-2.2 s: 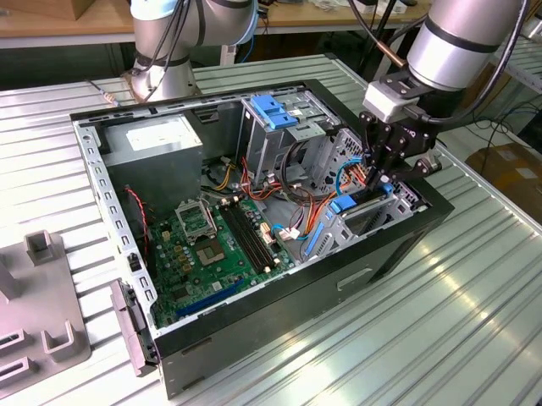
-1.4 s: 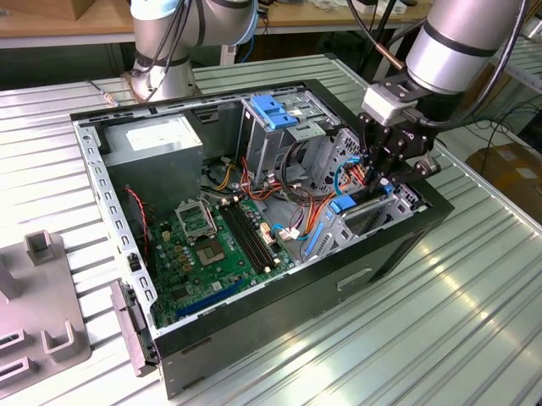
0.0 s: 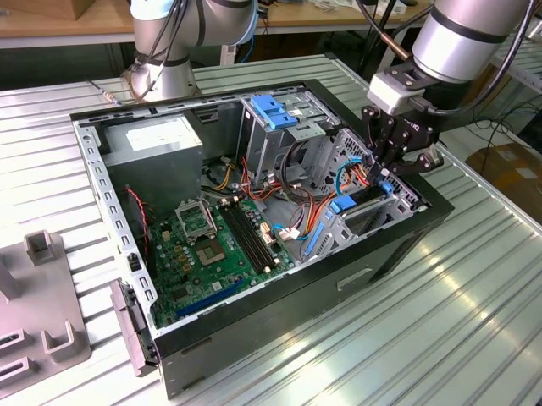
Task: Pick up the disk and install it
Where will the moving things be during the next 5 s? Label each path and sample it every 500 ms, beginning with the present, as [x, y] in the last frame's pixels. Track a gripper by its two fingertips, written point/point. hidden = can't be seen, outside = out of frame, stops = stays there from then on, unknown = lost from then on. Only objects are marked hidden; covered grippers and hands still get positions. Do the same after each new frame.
black Robotiq gripper: [366, 183]/[371, 185] [366, 182]/[371, 184] [367, 181]/[372, 183] [370, 174]/[376, 176] [374, 166]/[379, 169] [374, 161]/[380, 163] [371, 157]/[377, 160] [370, 157]/[376, 160] [369, 158]/[375, 161] stops

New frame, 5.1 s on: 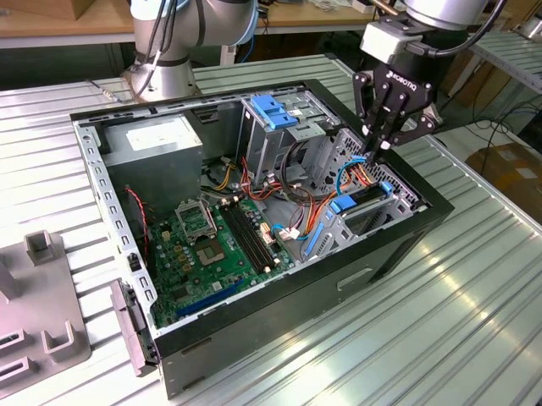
black Robotiq gripper: [366, 161]/[372, 163] [367, 163]/[373, 166] [368, 166]/[374, 169] [369, 169]/[375, 171] [370, 172]/[376, 174] [371, 176]/[377, 179] [370, 178]/[375, 181] [366, 180]/[372, 183] [363, 182]/[369, 185] stops

